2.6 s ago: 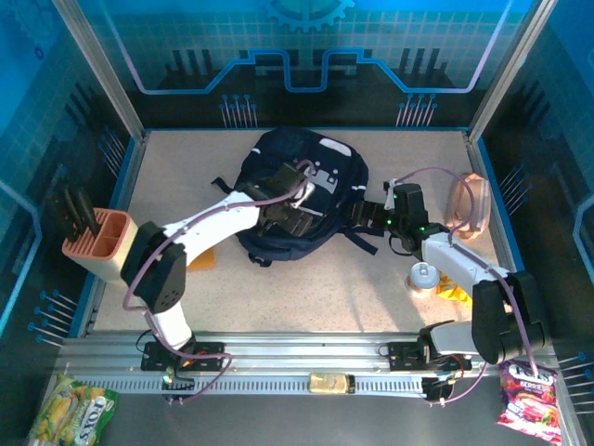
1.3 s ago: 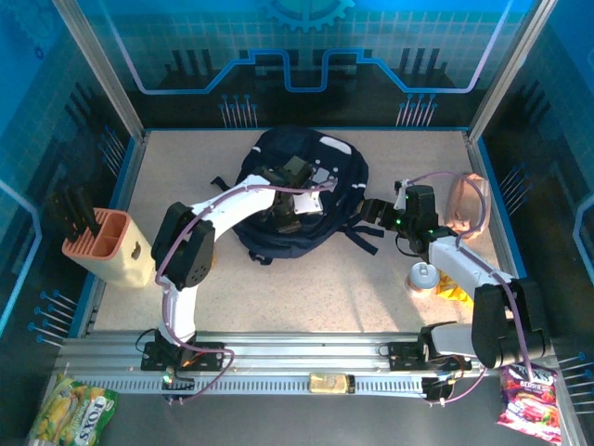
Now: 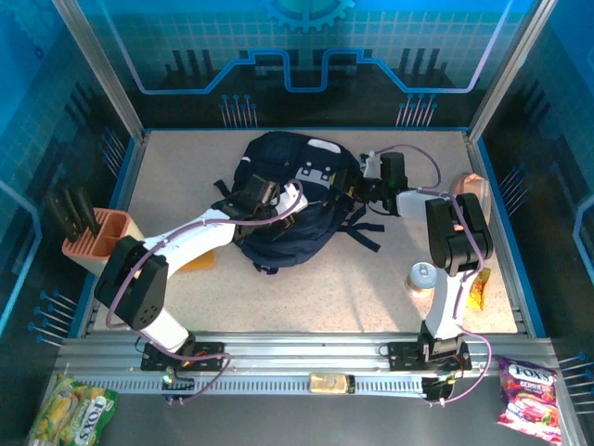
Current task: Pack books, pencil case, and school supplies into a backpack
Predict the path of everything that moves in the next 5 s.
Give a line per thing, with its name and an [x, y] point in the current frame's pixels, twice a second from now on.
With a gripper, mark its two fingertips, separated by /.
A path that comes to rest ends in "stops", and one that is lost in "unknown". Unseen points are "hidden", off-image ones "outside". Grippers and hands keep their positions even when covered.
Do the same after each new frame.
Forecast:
left gripper: [293, 221]/[286, 229] [293, 222]/[286, 229] [293, 222]/[286, 229] [294, 221]/[286, 229] [295, 219]/[287, 227] [296, 218]/[288, 226] [300, 213]/[293, 222] [305, 208]/[298, 217] [310, 207]/[302, 216] [316, 207]/[307, 218] [319, 212]/[312, 229]
right gripper: [333, 176]/[333, 190] [333, 185]/[332, 196] [332, 193]/[332, 202] [333, 200]/[332, 207] [333, 204]/[333, 212] [334, 209]/[334, 216] [321, 219]/[323, 227] [309, 228]/[311, 236] [322, 212]/[331, 229] [334, 192]/[350, 218] [327, 195]/[342, 215]

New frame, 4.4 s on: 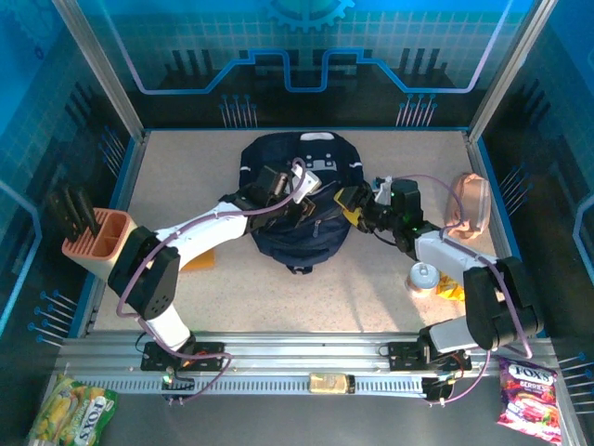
left gripper: [313, 207]/[305, 217] [318, 211]/[311, 227] [317, 221]/[313, 239] [316, 228]/[315, 247] [319, 225]/[317, 243] [318, 224]/[317, 242] [317, 224]/[316, 240] [318, 223]/[317, 236] [314, 224]/[313, 231] [298, 233]/[298, 238] [303, 236]/[303, 242]
right gripper: [335, 197]/[352, 221] [328, 194]/[343, 215] [326, 197]/[338, 212] [328, 200]/[337, 211] [328, 200]/[337, 211] [328, 200]/[337, 211] [328, 199]/[337, 211] [328, 199]/[337, 210] [328, 199]/[337, 210] [334, 201]/[343, 213] [341, 206]/[350, 218]

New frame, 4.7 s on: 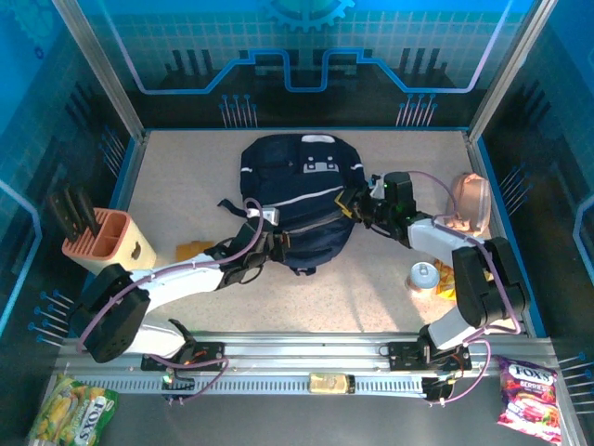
navy blue backpack: [302, 200] [309, 197] [312, 196] [314, 197] [316, 199] [302, 193] [293, 189] stops
pink pencil case: [469, 206] [469, 206] [469, 206] [469, 206] [469, 206] [469, 206] [469, 206] [469, 206] [469, 206] [468, 206] [455, 206]
left gripper: [289, 238]/[289, 243] [313, 235]/[313, 241] [321, 235]/[320, 241] [304, 225]/[303, 231] [276, 207]/[276, 213] [268, 193]/[270, 205] [262, 186]/[265, 202] [259, 184]/[261, 202] [262, 185]/[264, 202] stops
right gripper: [338, 202]/[347, 214] [342, 209]/[351, 220] [342, 211]/[350, 222] [341, 207]/[349, 217] [344, 200]/[352, 210] [323, 196]/[333, 207] [338, 187]/[342, 201] [382, 178]/[376, 196] [436, 185]/[430, 197] [435, 183]/[428, 195] [424, 188]/[417, 200]

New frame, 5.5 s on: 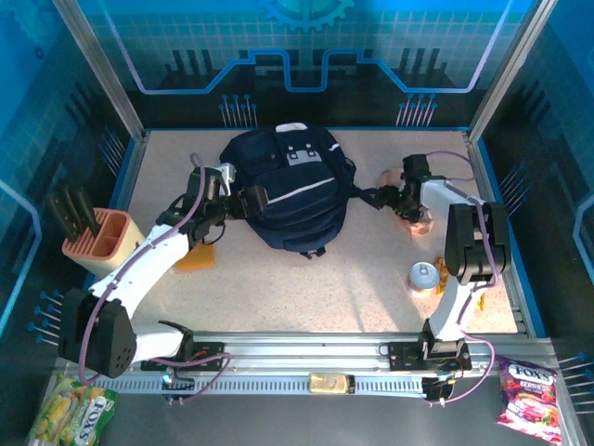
navy blue backpack: [289, 187] [289, 187] [289, 187] [289, 187] [289, 187] [289, 187] [288, 185] [288, 185] [292, 189] [299, 193] [304, 196]
pink pencil case: [406, 202] [398, 206] [396, 206] [394, 206] [399, 198] [404, 190] [403, 185] [390, 190] [360, 206] [333, 201] [311, 186]
left gripper: [265, 188]/[267, 205] [266, 189]/[268, 208] [269, 191]/[270, 210] [281, 191]/[281, 211] [303, 199]/[296, 218] [316, 207]/[304, 222] [313, 207]/[302, 218] [313, 199]/[306, 206] [319, 185]/[313, 192] [326, 180]/[320, 188] [330, 177]/[325, 185]
right gripper: [381, 190]/[376, 201] [402, 192]/[395, 205] [406, 203]/[411, 221] [404, 213]/[413, 227] [412, 210]/[419, 222] [420, 206]/[425, 217] [421, 203]/[427, 214] [410, 205]/[416, 216] [384, 212]/[390, 223] [358, 204]/[365, 214] [336, 192]/[343, 202]

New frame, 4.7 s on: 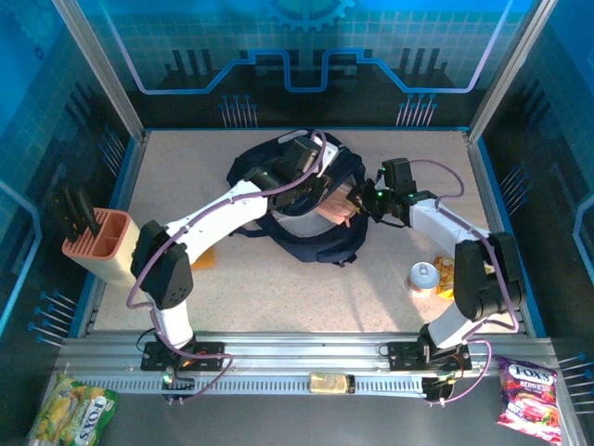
pink pencil case: [323, 193] [303, 181] [302, 178] hidden hidden hidden hidden hidden hidden hidden hidden
left gripper: [329, 181]/[323, 189] [330, 175]/[326, 183] [329, 172]/[325, 181] [328, 172]/[324, 181] [328, 172]/[324, 181] [329, 177]/[326, 190] [334, 191]/[329, 212] [305, 191]/[295, 211] [276, 191]/[261, 209] [272, 189]/[256, 206] [274, 187]/[259, 203]
right gripper: [348, 196]/[355, 206] [328, 190]/[335, 200] [325, 189]/[333, 203] [325, 189]/[333, 203] [325, 190]/[332, 204] [345, 189]/[353, 209] [371, 190]/[370, 207] [358, 194]/[357, 211] [344, 197]/[343, 214] [335, 199]/[341, 217] [329, 198]/[341, 217]

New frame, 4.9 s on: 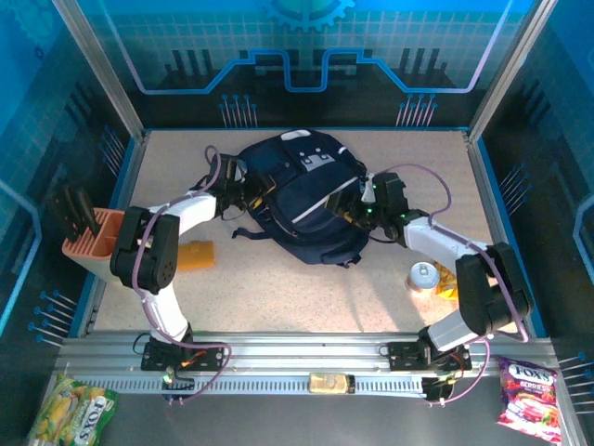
navy blue backpack: [307, 196] [311, 194] [314, 191] stops
left gripper: [274, 187]/[258, 203] [276, 189]/[265, 202] [279, 191]/[271, 200] [283, 194]/[277, 202] [289, 199]/[282, 206] stops
right gripper: [328, 200]/[342, 219] [335, 190]/[341, 209] [342, 180]/[340, 198] [326, 186]/[323, 205] [295, 205]/[295, 222] [284, 208]/[288, 227] [295, 212]/[297, 230] [298, 215]/[301, 231] stops

